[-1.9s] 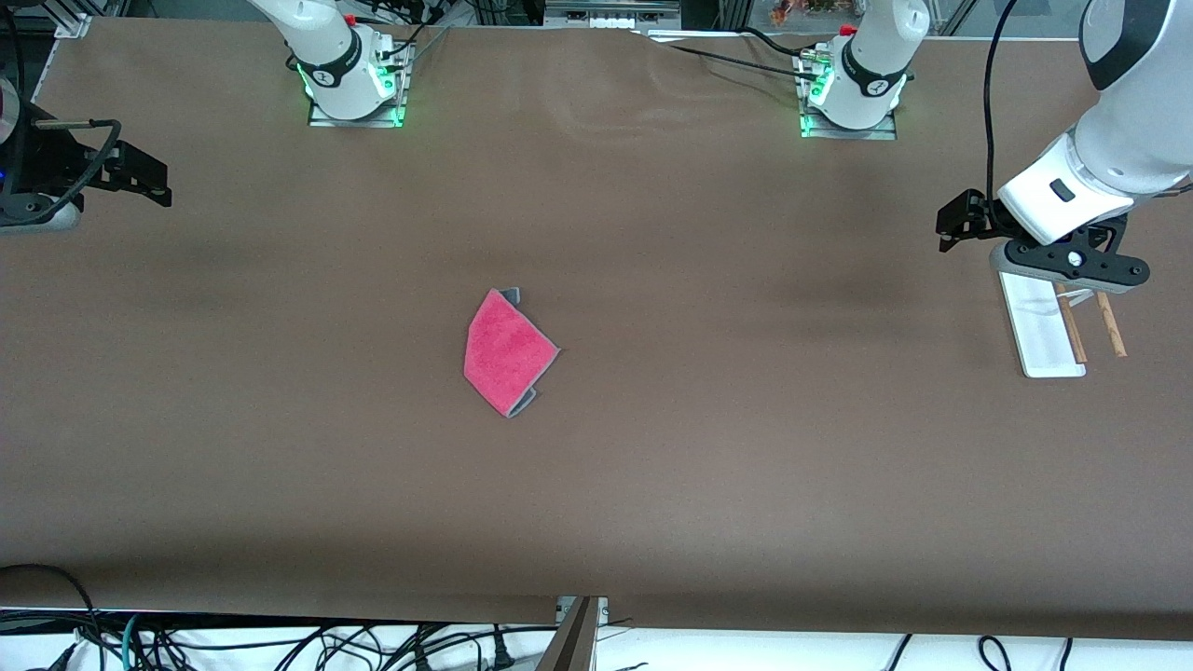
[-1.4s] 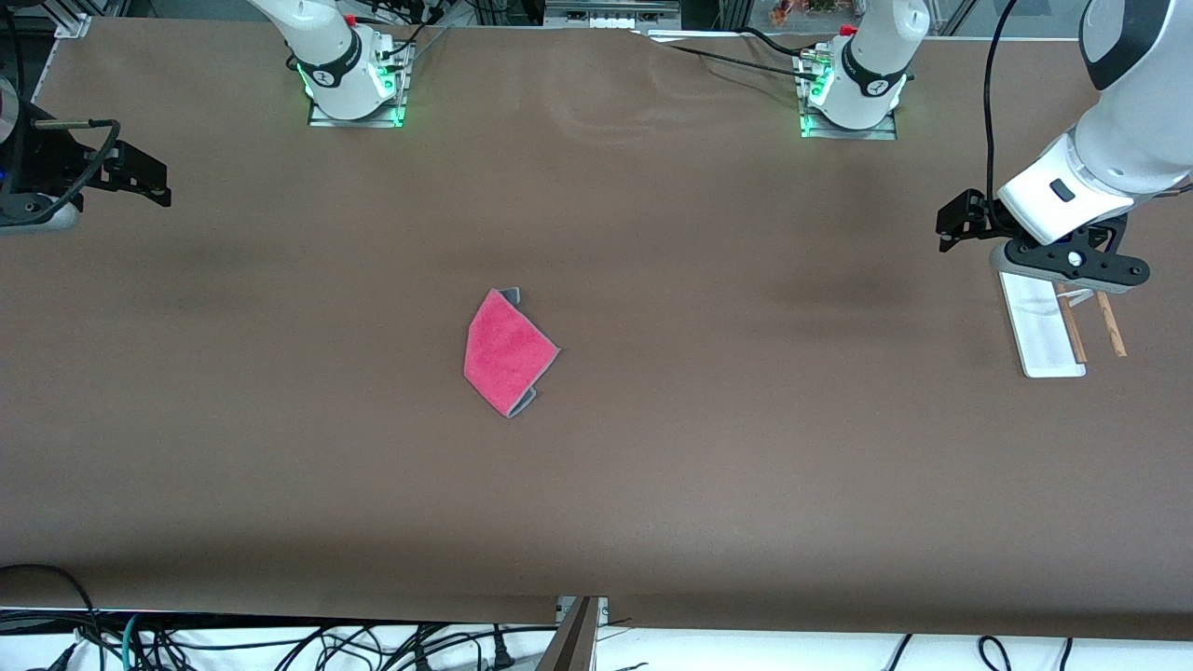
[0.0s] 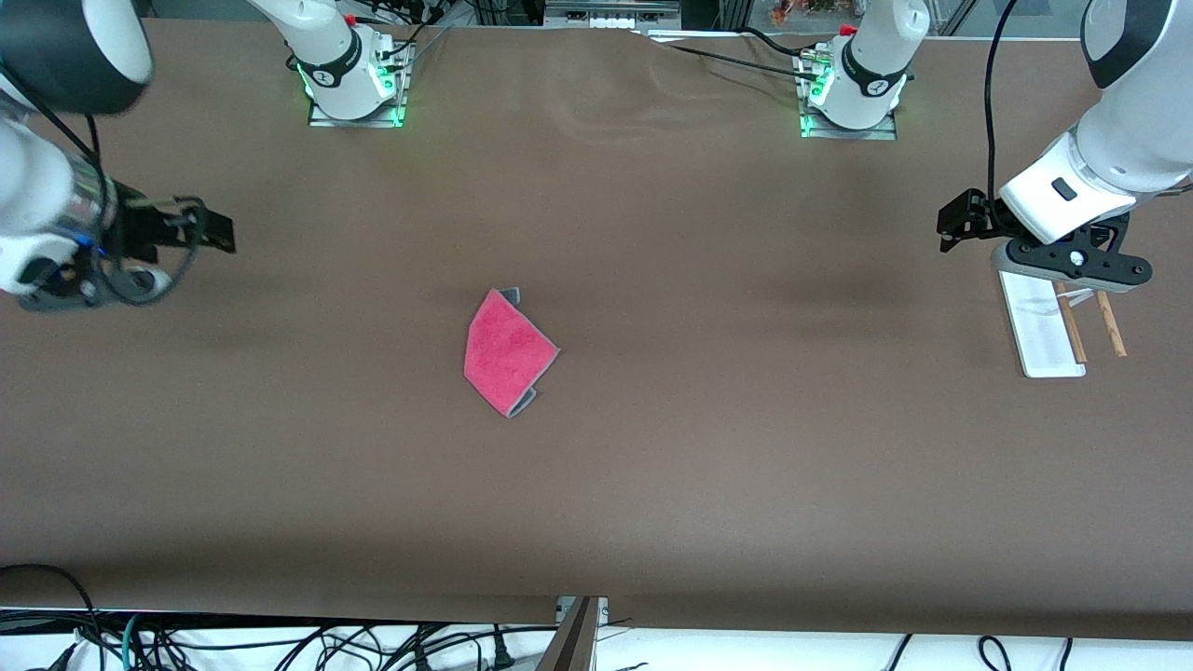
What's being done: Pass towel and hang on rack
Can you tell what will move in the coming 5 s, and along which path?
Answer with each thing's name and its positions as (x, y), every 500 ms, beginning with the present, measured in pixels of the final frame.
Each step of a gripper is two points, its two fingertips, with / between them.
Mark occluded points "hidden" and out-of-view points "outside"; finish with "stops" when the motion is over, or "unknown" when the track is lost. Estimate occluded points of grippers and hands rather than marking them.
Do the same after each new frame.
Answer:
robot's right gripper: (159, 256)/(229, 246) (307, 325)/(370, 316) (439, 335)/(495, 339) (493, 347)/(545, 350) (514, 347)/(564, 347) (520, 347)/(568, 346) (529, 347)/(563, 346) (533, 349)/(559, 348) (542, 350)/(549, 350) (543, 352)/(543, 352) (549, 367)/(549, 367)

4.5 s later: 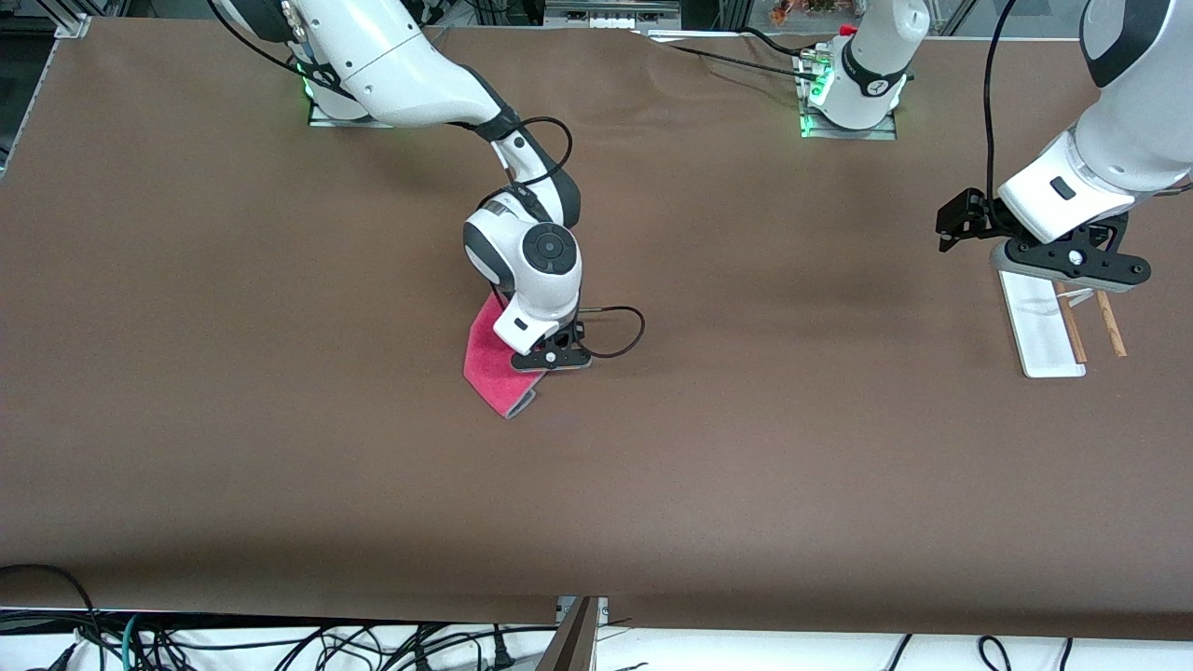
pink towel: (509, 354) (513, 363) (523, 371) (547, 375) (567, 370) (599, 345) (631, 319) (663, 292) (671, 290) stops
robot's left gripper: (945, 244)/(1019, 259) (945, 244)/(1019, 259) (945, 244)/(1018, 259) (944, 242)/(1017, 258) (926, 246)/(993, 266) (876, 257)/(930, 287) (832, 277)/(872, 320) (758, 261)/(788, 309) (697, 233)/(718, 287) (692, 236)/(706, 287) (691, 253)/(697, 274)
robot's right gripper: (543, 352)/(543, 352) (548, 368)/(549, 368) (537, 372)/(538, 372) (539, 356)/(540, 356) (567, 340)/(568, 340) (594, 311)/(595, 311) (643, 264)/(644, 264) (670, 239)/(671, 239) (679, 236)/(680, 236) stops

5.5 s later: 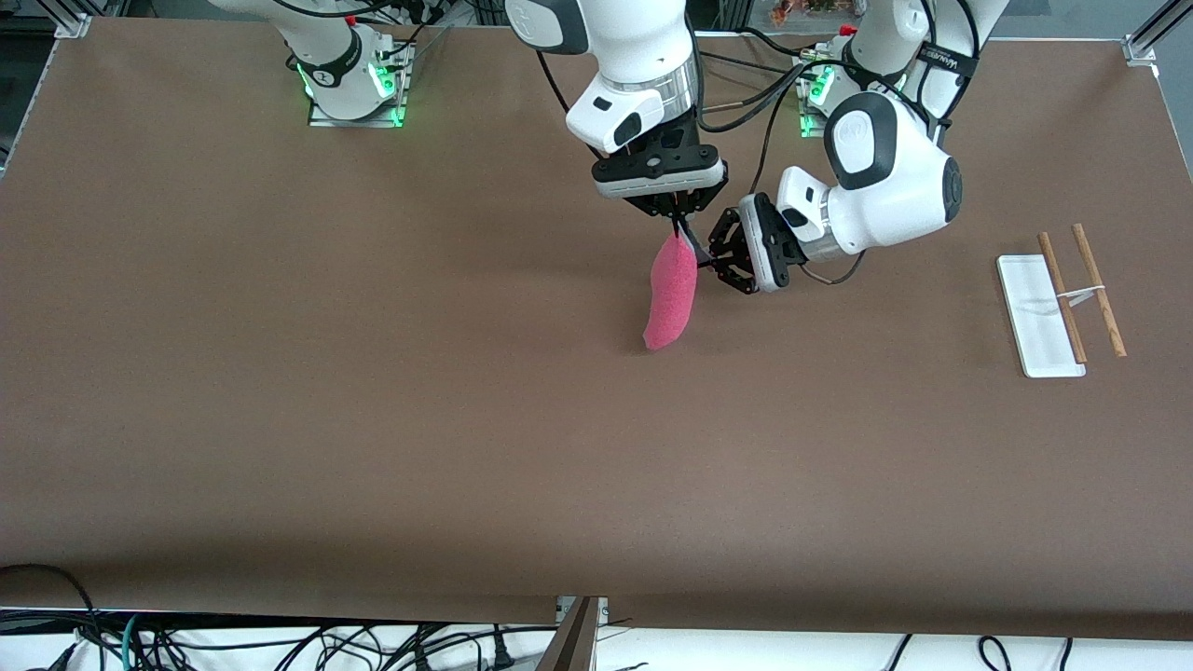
pink towel: (671, 289) (689, 318) (741, 333) (835, 331) (971, 311) (1052, 301) (1071, 295) (1086, 291) (1072, 291) stops
robot's left gripper: (694, 264)/(695, 265) (702, 272)/(702, 273) (746, 291)/(747, 292) (878, 292)/(878, 294) (1039, 266)/(1040, 267) (1157, 244)/(1157, 245) outside (1186, 297)/(1187, 299) (1189, 291)/outside outside (1108, 283)/(1174, 310)
robot's right gripper: (681, 235)/(682, 235) (671, 237)/(691, 235) (615, 245)/(685, 235) (477, 283)/(554, 271) (287, 357)/(369, 350) (141, 361)/(226, 355) (45, 315)/(135, 313) (80, 247)/(161, 246) (80, 222)/(161, 221) (93, 217)/(167, 216) (93, 222)/(167, 222)

